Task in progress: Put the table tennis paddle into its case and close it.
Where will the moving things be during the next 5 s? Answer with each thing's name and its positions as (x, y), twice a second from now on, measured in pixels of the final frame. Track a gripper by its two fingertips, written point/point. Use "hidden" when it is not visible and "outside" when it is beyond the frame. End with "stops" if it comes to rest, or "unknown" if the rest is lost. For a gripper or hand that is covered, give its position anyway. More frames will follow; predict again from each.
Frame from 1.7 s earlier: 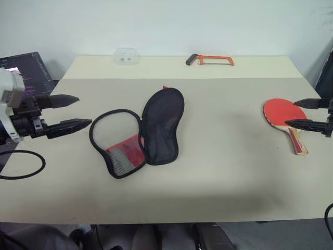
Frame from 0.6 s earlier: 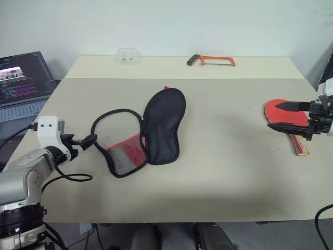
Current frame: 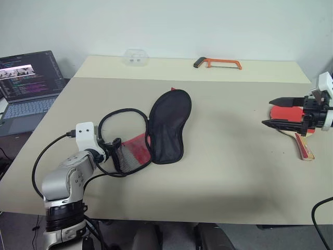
black paddle case with clear flap: (149, 133) (164, 130) (178, 127) (183, 123) (172, 117) (177, 108) (166, 97) (164, 95) (168, 90) (183, 98) (201, 107)
left gripper: (117, 145)/(120, 140) (126, 131)/(129, 128) (135, 118)/(137, 116) (137, 108)/(138, 107) (127, 103)/(129, 102) (130, 90)/(132, 89) (122, 83)/(124, 82) (129, 79)/(130, 78) (138, 65)/(139, 64) (154, 63)/(156, 63) (179, 70)/(181, 71)
right gripper: (268, 102)/(261, 122) (265, 102)/(258, 122) (261, 102)/(255, 122) (259, 101)/(253, 122) (259, 98)/(252, 120) (257, 98)/(251, 120) (255, 98)/(248, 119) (253, 96)/(247, 117) stops

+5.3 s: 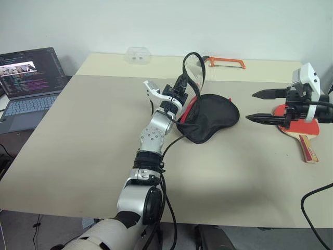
black paddle case with clear flap: (204, 108) (210, 102) (212, 111) (201, 108) (200, 112) (201, 112) (201, 111) (217, 111) (237, 111) (235, 109) (240, 106)
left gripper: (184, 76)/(186, 76) (195, 58)/(197, 59) (192, 90)/(194, 91) (162, 85)/(167, 89) (148, 105)/(163, 118) (154, 106)/(166, 113) (160, 107)/(170, 108) (182, 106)/(188, 106) (208, 105)/(211, 105) (203, 103)/(206, 103) (214, 106)/(216, 106)
right gripper: (252, 95)/(245, 117) (252, 94)/(246, 116) (250, 95)/(244, 116) (249, 95)/(243, 116) (249, 96)/(243, 117) (249, 96)/(243, 117) (249, 97)/(243, 118) (249, 96)/(243, 118) (249, 96)/(243, 118) (248, 91)/(242, 114) (247, 88)/(241, 111)

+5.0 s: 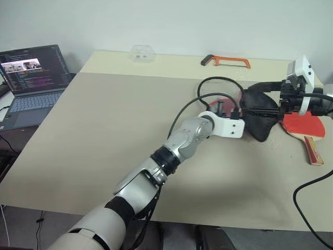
black paddle case with clear flap: (240, 106) (236, 108) (231, 109) (230, 107) (229, 109) (229, 109) (229, 108) (231, 108) (233, 107) (231, 103) (234, 109)
left gripper: (214, 106)/(216, 106) (208, 107)/(210, 107) (193, 110)/(204, 110) (162, 131)/(178, 129) (166, 107)/(182, 106) (182, 99)/(189, 96) (187, 110)/(193, 106) (192, 109)/(196, 105) (196, 107)/(198, 105) (198, 104)/(199, 104) (199, 113)/(201, 112)
right gripper: (247, 88)/(241, 111) (248, 89)/(241, 111) (247, 87)/(240, 109) (247, 87)/(240, 108) (247, 87)/(241, 108) (247, 87)/(241, 108) (247, 86)/(241, 108) (250, 84)/(243, 106) (253, 80)/(245, 102) (257, 76)/(246, 97) (259, 69)/(248, 91)

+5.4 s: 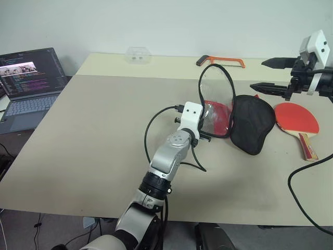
black paddle case with clear flap: (236, 113) (238, 115) (227, 107) (203, 93) (202, 87) (217, 94) (221, 102) (225, 109) (224, 111) (221, 112) (221, 112)
left gripper: (200, 120)/(202, 119) (204, 122)/(205, 122) (191, 113)/(192, 113) (174, 104)/(176, 103) (177, 99)/(179, 98) (190, 101)/(193, 101) (190, 104)/(196, 105) (190, 107)/(200, 110) (183, 103)/(196, 111) (175, 108)/(187, 118) (168, 118)/(179, 124)
right gripper: (261, 64)/(250, 86) (259, 65)/(248, 87) (257, 66)/(247, 89) (256, 66)/(246, 89) (255, 65)/(245, 88) (254, 65)/(244, 87) (254, 68)/(244, 89) (254, 71)/(243, 90) (279, 78)/(259, 86) (298, 80)/(277, 82) (286, 77)/(265, 77)

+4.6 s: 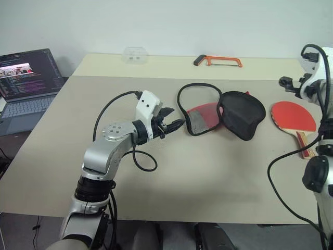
black paddle case with clear flap: (221, 112) (221, 112) (223, 113) (225, 113) (227, 112) (229, 108) (234, 105) (238, 102) (238, 95) (240, 99) (242, 102)
left gripper: (174, 109)/(186, 120) (166, 120)/(177, 125) (186, 124)/(193, 120) (194, 126)/(199, 121) (202, 125)/(206, 121) (201, 119)/(203, 117) (205, 113)/(207, 112) (211, 108)/(212, 107) (215, 101)/(216, 100) (218, 106)/(219, 105) (221, 110)/(222, 109)
right gripper: (300, 80)/(280, 81) (283, 76)/(261, 76) (263, 74)/(244, 80) (259, 73)/(240, 79) (257, 71)/(238, 77) (255, 66)/(236, 73) (258, 56)/(238, 63) (265, 40)/(243, 45) (268, 28)/(245, 33) (267, 26)/(244, 30) (266, 24)/(243, 28)

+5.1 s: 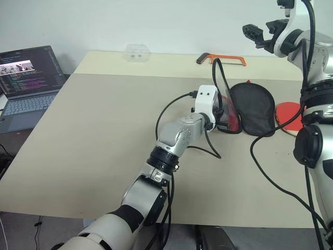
black paddle case with clear flap: (242, 103) (227, 100) (207, 97) (187, 93) (195, 94) (203, 95) (201, 98) (193, 104) (191, 101) (203, 93) (212, 84)
left gripper: (221, 111)/(223, 110) (204, 110)/(206, 109) (183, 109)/(184, 109) (161, 109)/(163, 108) (175, 113)/(176, 112) (187, 114)/(189, 114) (173, 107)/(175, 107) (155, 104)/(157, 105) (152, 103)/(154, 104) (172, 98)/(173, 99) (189, 93)/(191, 94)
right gripper: (266, 24)/(243, 28) (265, 22)/(241, 26) (264, 19)/(240, 23) (263, 16)/(239, 20) (265, 17)/(241, 21) (265, 23)/(242, 27) (264, 42)/(242, 48) (262, 66)/(243, 74) (253, 82)/(237, 91) stops

